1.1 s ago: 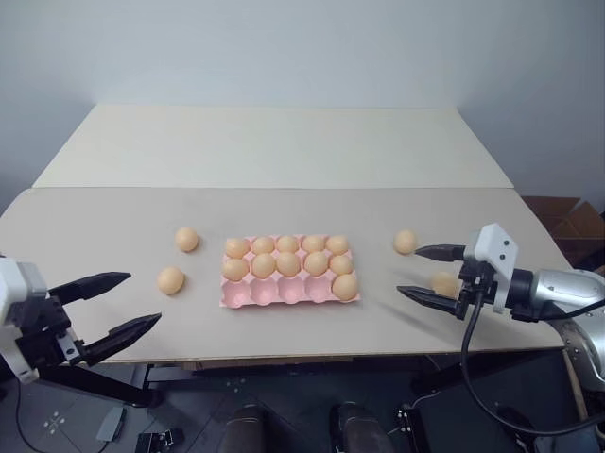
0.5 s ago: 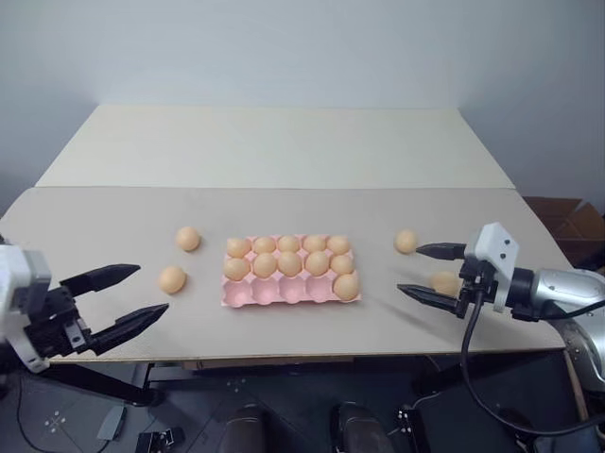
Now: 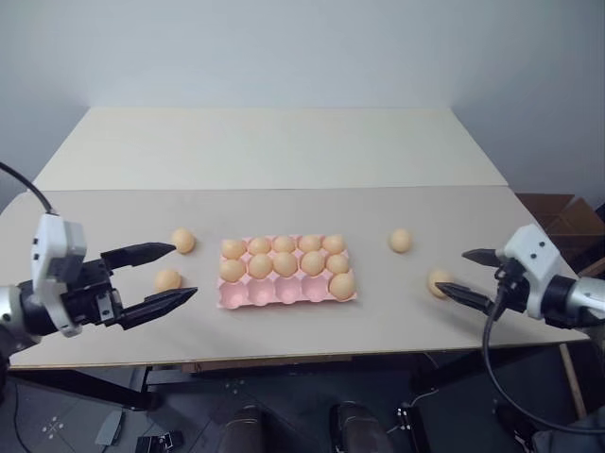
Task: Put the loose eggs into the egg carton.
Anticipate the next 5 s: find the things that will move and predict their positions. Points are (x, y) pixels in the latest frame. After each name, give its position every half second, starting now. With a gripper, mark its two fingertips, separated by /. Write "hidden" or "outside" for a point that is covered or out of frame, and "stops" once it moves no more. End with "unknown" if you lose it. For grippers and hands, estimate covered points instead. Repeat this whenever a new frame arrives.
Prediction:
light brown egg: (440, 283) (425, 267) (389, 255) (317, 283) (315, 288) (311, 286) (315, 288) (309, 288) hidden hidden (314, 287)
light brown egg: (400, 241) (397, 239) (397, 239) (401, 241) (401, 240) (395, 239) (404, 240) (365, 225) (287, 289) stops
left gripper: (199, 289)/(176, 247) (200, 293)/(179, 251) (199, 295)/(177, 252) (193, 299)/(170, 257) (163, 308)/(136, 271) (150, 304)/(121, 272) (161, 298)/(132, 264) (164, 303)/(136, 267) (169, 303)/(142, 267) (162, 297)/(130, 270) (162, 290)/(124, 276)
right gripper: (435, 284)/(461, 254) (413, 271)/(441, 254) (375, 261)/(398, 245) (319, 287)/(338, 261) (386, 267)/(410, 235) (410, 264)/(436, 237) (385, 244)/(404, 224) (347, 230)/(372, 216) (268, 301)/(291, 272) (330, 293)/(351, 258) (390, 284)/(406, 248)

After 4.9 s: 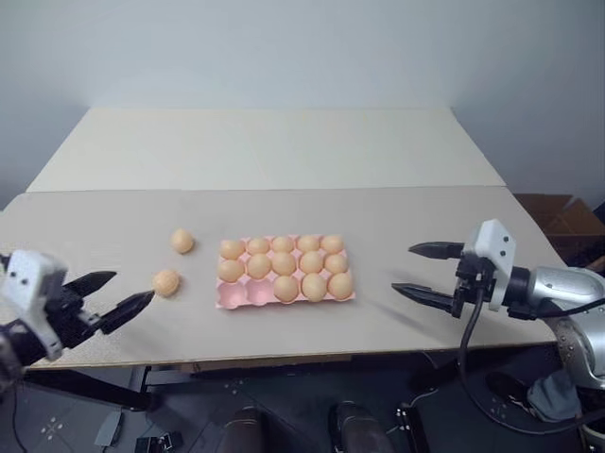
light brown egg: (166, 282) (167, 281) (166, 278) (257, 284) (264, 288) stops
light brown egg: (181, 241) (181, 241) (181, 241) (188, 239) (186, 240) (185, 240) (189, 239) (185, 241) (194, 242) (217, 268) (233, 288)
left gripper: (155, 291)/(117, 273) (190, 286)/(153, 287) (179, 281)/(151, 280) (269, 293)/(249, 277) (228, 294)/(202, 272) (169, 295)/(134, 267) (155, 284)/(113, 265) (200, 228)/(167, 229) (212, 241)/(183, 233) (234, 274)/(210, 255) (241, 288)/(221, 255)
right gripper: (391, 285)/(407, 249) (386, 281)/(402, 243) (389, 290)/(403, 251) (393, 308)/(400, 263) (392, 308)/(399, 264) (390, 309)/(399, 264) (388, 305)/(394, 261) (381, 305)/(388, 261) (380, 303)/(389, 261) stops

